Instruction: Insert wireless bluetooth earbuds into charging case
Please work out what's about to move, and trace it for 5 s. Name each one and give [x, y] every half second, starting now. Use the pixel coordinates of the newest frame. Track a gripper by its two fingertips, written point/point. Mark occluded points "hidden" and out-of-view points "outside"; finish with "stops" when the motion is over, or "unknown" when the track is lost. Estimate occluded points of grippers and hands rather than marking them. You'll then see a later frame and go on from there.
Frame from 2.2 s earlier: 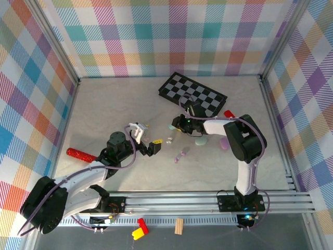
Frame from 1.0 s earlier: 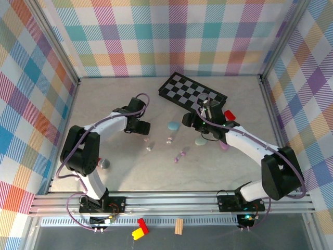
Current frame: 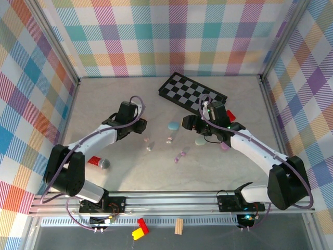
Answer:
pink earbud charging case: hidden [155, 124] [163, 128] [166, 129] [169, 126] [172, 121] [175, 116] stops
robot's left gripper: [138, 121]/[144, 123] [155, 123]/[159, 128] [163, 129]/[166, 134] [163, 129]/[167, 136] [159, 120]/[171, 135] [160, 116]/[172, 132] [171, 109]/[177, 124] [175, 113]/[180, 128] [176, 113]/[180, 125] [176, 112]/[179, 123] [177, 114]/[179, 122]
robot's right gripper: [184, 121]/[194, 124] [174, 120]/[182, 123] [166, 126]/[172, 128] [167, 127]/[170, 128] [177, 119]/[179, 120] [182, 111]/[182, 113] [183, 110]/[182, 112] [182, 109]/[181, 111] [181, 110]/[180, 112] [181, 111]/[180, 113] [182, 109]/[180, 115]

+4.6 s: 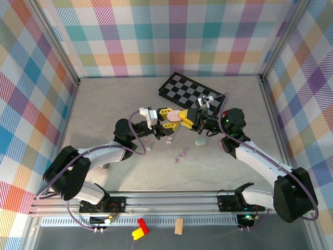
pink earbud charging case: [174, 116] [175, 116] [172, 123] [171, 127] [171, 127] [170, 127] [169, 126] [166, 124] [161, 121] [154, 118] [154, 118]
robot's left gripper: [176, 113]/[179, 122] [177, 114]/[179, 122] [174, 123]/[175, 130] [174, 126]/[175, 133] [173, 126]/[175, 133] [173, 126]/[174, 133] [172, 127]/[173, 135] [171, 126]/[172, 133] [161, 120]/[163, 126] [156, 119]/[158, 126] [156, 119]/[158, 126]
robot's right gripper: [181, 111]/[180, 113] [182, 109]/[181, 116] [176, 118]/[189, 108] [172, 127]/[185, 111] [173, 129]/[185, 112] [174, 120]/[189, 105] [174, 117]/[189, 103] [175, 121]/[188, 106] [184, 122]/[196, 119] [172, 137]/[178, 138] [169, 134]/[174, 134]

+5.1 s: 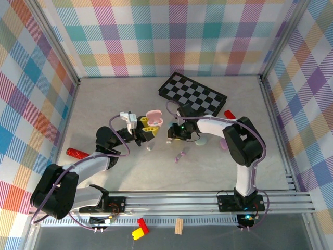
pink earbud: [170, 139] [170, 139] hidden hidden [178, 136] [178, 137] [177, 138] [177, 139] hidden hidden hidden
robot's right gripper: [170, 135]/[174, 135] [172, 136]/[173, 136] [180, 134]/[182, 134] [179, 137]/[184, 137] [178, 132]/[185, 132] [174, 132]/[181, 131] [175, 135]/[180, 135] [176, 135]/[179, 135] [179, 134]/[182, 134] [187, 133]/[190, 132] [193, 126]/[196, 125]

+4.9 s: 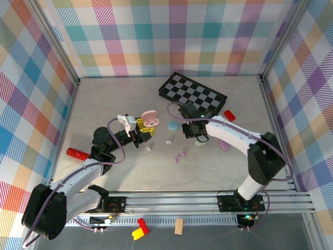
pink earbud charging case: [150, 119] [152, 121] [154, 124] [155, 124] [155, 124] [155, 124] [155, 124] [150, 118] [129, 100] [110, 86] [108, 86]
pink earbud: hidden hidden hidden hidden hidden hidden hidden [152, 121] [132, 103] [113, 88] [112, 89]
robot's left gripper: [151, 120]/[154, 126] [154, 122]/[157, 128] [157, 125]/[159, 131] [157, 126]/[159, 132] [157, 126]/[159, 132] [157, 126]/[160, 132] [157, 126]/[159, 132] [151, 119]/[154, 125] [132, 104]/[137, 108] [113, 88]/[118, 90] [111, 89]/[116, 91]
robot's right gripper: [191, 129]/[194, 128] [184, 118]/[188, 117] [164, 118]/[167, 116] [162, 120]/[165, 118] [161, 121]/[164, 119] [160, 122]/[163, 120] [159, 123]/[167, 118] [181, 114]/[191, 111] [162, 126]/[172, 123] [144, 135]/[152, 129] [142, 137]/[146, 132]

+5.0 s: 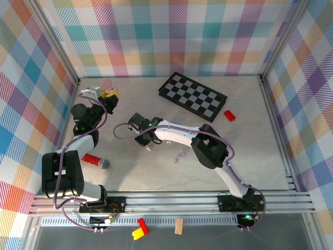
pink earbud charging case: [108, 86] [110, 88] [121, 91] [131, 95] [143, 102] [158, 111] [164, 115] stops
pink earbud: [112, 89] [114, 90] [124, 93] [135, 97] hidden hidden hidden hidden hidden hidden hidden
robot's left gripper: [111, 89]/[116, 91] [112, 90]/[117, 92] [112, 90]/[117, 92] [126, 93]/[131, 96] [153, 107]/[157, 111] [163, 114]/[167, 119] [165, 116]/[169, 122] [164, 115]/[169, 120] stops
robot's right gripper: [142, 137]/[146, 132] [144, 137]/[146, 134] [146, 136]/[147, 135] [162, 126]/[165, 125] [161, 118]/[163, 117] [160, 115]/[162, 113] [161, 113]/[163, 112] [161, 112]/[163, 111] [160, 110]/[164, 110] [159, 111]/[164, 110] [159, 111]/[167, 109]

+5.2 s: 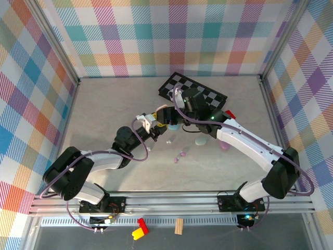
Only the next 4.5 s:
pink earbud charging case: [163, 113] [163, 113] [164, 113] [165, 115] [166, 118] [165, 117] [164, 117] [164, 116] [184, 117] [188, 124]
robot's left gripper: [164, 114]/[168, 119] [164, 114]/[168, 119] [164, 114]/[168, 119] [166, 116]/[170, 121] [166, 118]/[170, 123] [166, 117]/[170, 122] [165, 115]/[169, 120] [165, 115]/[169, 120] [160, 118]/[172, 133] [167, 131]/[176, 147]
robot's right gripper: [157, 112]/[164, 111] [156, 113]/[163, 112] [158, 111]/[165, 110] [161, 105]/[167, 104] [160, 105]/[166, 104] [167, 105]/[174, 103] [165, 111]/[172, 113] [165, 111]/[167, 114] [189, 113]/[192, 115] [191, 122]/[194, 124]

